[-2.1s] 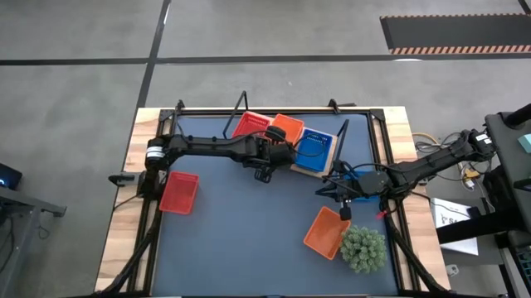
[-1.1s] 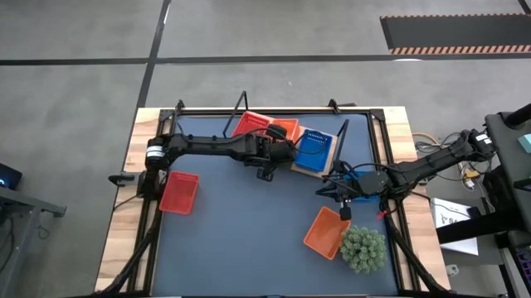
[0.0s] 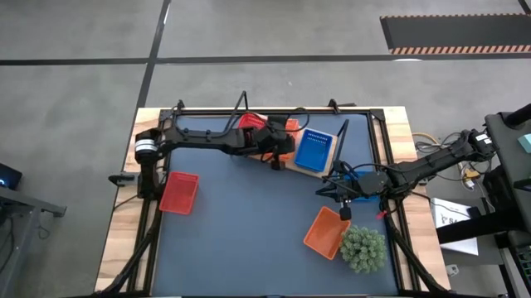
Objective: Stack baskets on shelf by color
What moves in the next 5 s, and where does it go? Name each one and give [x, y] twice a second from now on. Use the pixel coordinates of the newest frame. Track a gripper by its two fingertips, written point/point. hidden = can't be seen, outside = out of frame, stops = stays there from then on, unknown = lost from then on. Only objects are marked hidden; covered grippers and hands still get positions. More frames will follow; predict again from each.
robot's left gripper: [294, 140]/[294, 140] [291, 143]/[291, 143] [285, 147]/[285, 147] [286, 148]/[286, 148] [291, 148]/[291, 148] [289, 144]/[289, 144] [256, 133]/[256, 133] [258, 135]/[258, 135] [264, 134]/[264, 134] [269, 150]/[269, 150] [270, 198]/[270, 198]

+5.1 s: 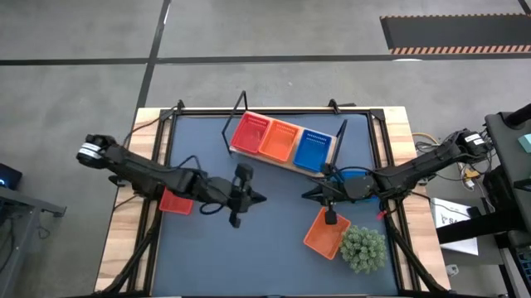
orange plastic basket: [327, 233] [327, 233] [327, 233] [327, 231] [328, 230] [307, 224] [285, 206] [275, 153] [279, 143] [282, 135] [280, 139]
robot's left gripper: [267, 197]/[267, 197] [253, 189]/[253, 189] [252, 189]/[252, 189] [252, 190]/[252, 190] [244, 182]/[244, 182] [238, 181]/[238, 181] stops
robot's right gripper: [302, 196]/[302, 196] [307, 211]/[307, 211] [313, 243]/[313, 242] [315, 260]/[317, 250] [318, 256]/[319, 249] [313, 265]/[313, 265] [282, 233]/[282, 233] [270, 166]/[270, 166] [273, 147]/[273, 147] [275, 151]/[275, 151] [273, 153]/[274, 150]

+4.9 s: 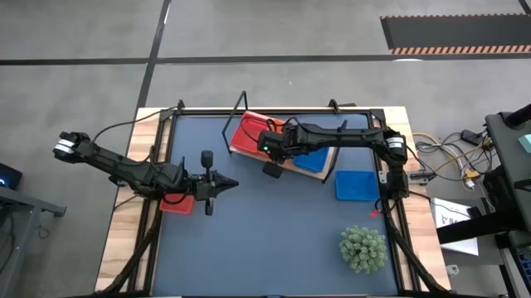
red plastic basket: [179, 193] [179, 193] [179, 193] [179, 193] [179, 193] [179, 193] [179, 193] [179, 193] [181, 194] [190, 195] [215, 184]
robot's left gripper: [237, 181]/[237, 181] [237, 181]/[237, 181] [237, 181]/[237, 181] [238, 182]/[238, 182] [229, 197]/[229, 197] [191, 216]/[191, 216] [182, 211]/[181, 217] [183, 211]/[181, 219] [184, 216]/[183, 216] [191, 215]/[191, 215] [216, 216]/[216, 216]
robot's right gripper: [273, 153]/[274, 150] [262, 145]/[262, 144] [258, 176]/[258, 176] [270, 215]/[270, 215] [284, 212]/[284, 212] [291, 204]/[291, 204] [292, 206]/[292, 206] [292, 206]/[292, 206] [292, 207]/[292, 207] [293, 207]/[293, 207] [296, 194]/[296, 194]

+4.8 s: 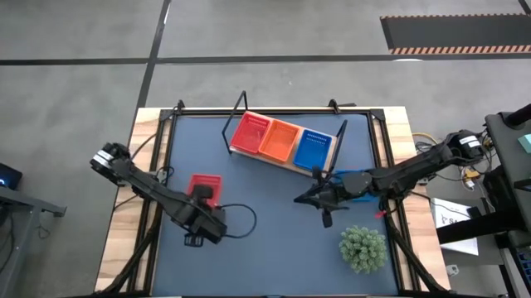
red plastic basket: [202, 194] [234, 171] [251, 136] [254, 124] [251, 123] [250, 126] [250, 128] stops
robot's left gripper: [204, 218]/[204, 218] [232, 197]/[232, 197] [249, 161]/[249, 161] [252, 143]/[252, 143] [249, 142]/[249, 142] [246, 147]/[246, 147] [248, 147]/[248, 147] [248, 147]/[248, 147] [249, 146]/[248, 148] [252, 144]/[250, 150] [257, 144]/[256, 149]
robot's right gripper: [293, 201]/[293, 201] [304, 184]/[304, 184] [317, 181]/[317, 181] stops

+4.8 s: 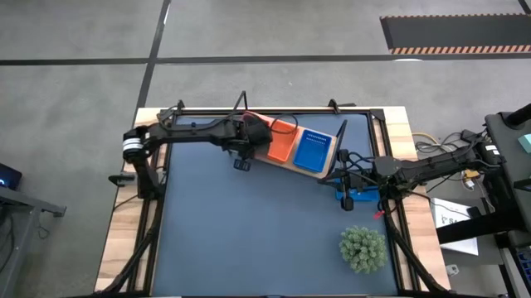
robot's left gripper: [256, 142]/[254, 147] [262, 143]/[261, 148] [255, 146]/[253, 152] [253, 159]/[252, 160] [247, 149]/[246, 150] [252, 151]/[252, 152] [272, 164]/[272, 165] [270, 155]/[270, 155] [269, 154]/[269, 154] [274, 160]/[274, 160] [281, 181]/[281, 181]

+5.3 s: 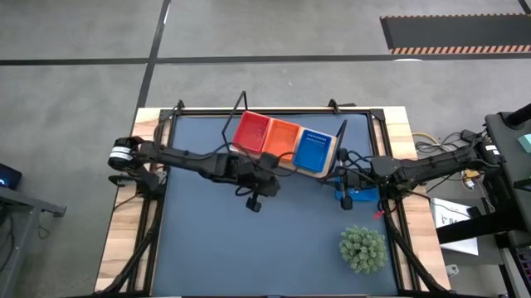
blue plastic basket: [357, 185] [357, 185] [357, 185] [357, 185] [357, 185] [356, 185] [348, 179] [329, 172] [309, 165] [294, 158] [299, 157]
blue plastic basket: [313, 151] [313, 151] [313, 151] [313, 151] [313, 151] [313, 151] [312, 151] [309, 154] [306, 157] stops
robot's left gripper: [281, 187]/[281, 187] [279, 183]/[279, 183] [271, 174]/[271, 174] [251, 173]/[251, 173] [236, 169]/[236, 169] stops
robot's right gripper: [317, 180]/[317, 180] [318, 193]/[318, 193] [311, 215]/[311, 215] [345, 203]/[346, 203] [334, 202]/[341, 197] [333, 197]/[340, 192] [333, 198]/[334, 198] [323, 228]/[323, 228] [303, 219]/[303, 219] [296, 172]/[296, 172] [304, 174]/[304, 174]

